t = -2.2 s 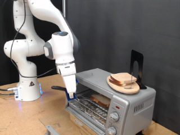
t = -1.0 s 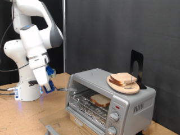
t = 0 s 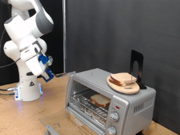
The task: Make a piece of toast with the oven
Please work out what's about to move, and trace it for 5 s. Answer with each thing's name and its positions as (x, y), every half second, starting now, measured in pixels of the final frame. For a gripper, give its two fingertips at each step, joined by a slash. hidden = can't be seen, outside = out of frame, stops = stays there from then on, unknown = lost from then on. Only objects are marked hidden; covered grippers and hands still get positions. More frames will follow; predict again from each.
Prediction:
black-handled spatula with blue grip block: (50, 75) (62, 67) (74, 60) (86, 60) (95, 67) (95, 70) stops
gripper: (48, 78)/(49, 75) (56, 73)/(56, 70) (72, 63)/(72, 61) (85, 62)/(84, 60) (94, 70)/(93, 67) (99, 72)/(96, 68) (96, 66)/(93, 61) (90, 68)/(88, 64) (73, 73)/(71, 67) (56, 75)/(55, 69) (55, 75)/(55, 64)

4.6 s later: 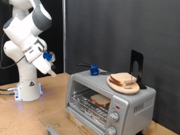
gripper: (55, 75)/(54, 69) (53, 75)/(54, 63) (47, 75)/(48, 61) (41, 73)/(42, 56) (26, 83)/(29, 65) (22, 92)/(27, 74) (14, 113)/(23, 96) (16, 128)/(24, 111) (36, 130)/(42, 113) (47, 127)/(52, 111) (50, 116)/(53, 100)

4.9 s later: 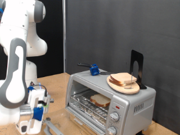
glass oven door with grey handle: (71, 125) (73, 120) (76, 114) (78, 111) (78, 110) (79, 109) (81, 106) (88, 101) stops
gripper: (49, 119)/(53, 103) (53, 108)/(55, 91) (59, 102)/(61, 85) (60, 100)/(62, 83) (61, 99)/(63, 83) (61, 99)/(63, 82) (60, 97)/(62, 80) (67, 83)/(65, 68) (69, 77)/(68, 63) (65, 75)/(65, 60) (54, 78)/(55, 62)

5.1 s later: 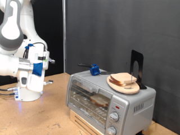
gripper: (53, 80)/(54, 64) (52, 83)/(55, 66) (55, 89)/(58, 71) (61, 89)/(63, 70) (68, 97)/(70, 78) (80, 101)/(80, 81) (84, 121)/(87, 101) outside/(89, 116) outside/(92, 120) outside/(98, 124) outside/(105, 125)

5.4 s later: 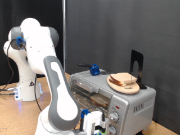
gripper: outside/(109, 126) outside/(113, 125) outside/(112, 126) (111, 134)/(112, 127) outside/(111, 127) (108, 134)/(106, 126) outside/(104, 128) outside/(105, 126) outside/(108, 121) outside/(111, 122) (112, 134)/(112, 128)

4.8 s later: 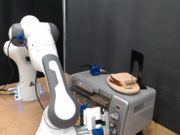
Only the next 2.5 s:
gripper: outside/(113, 126) (112, 133)/(112, 131) (112, 132)/(112, 130) (112, 132)/(112, 129) (111, 133)/(109, 126) (103, 133)/(99, 113)

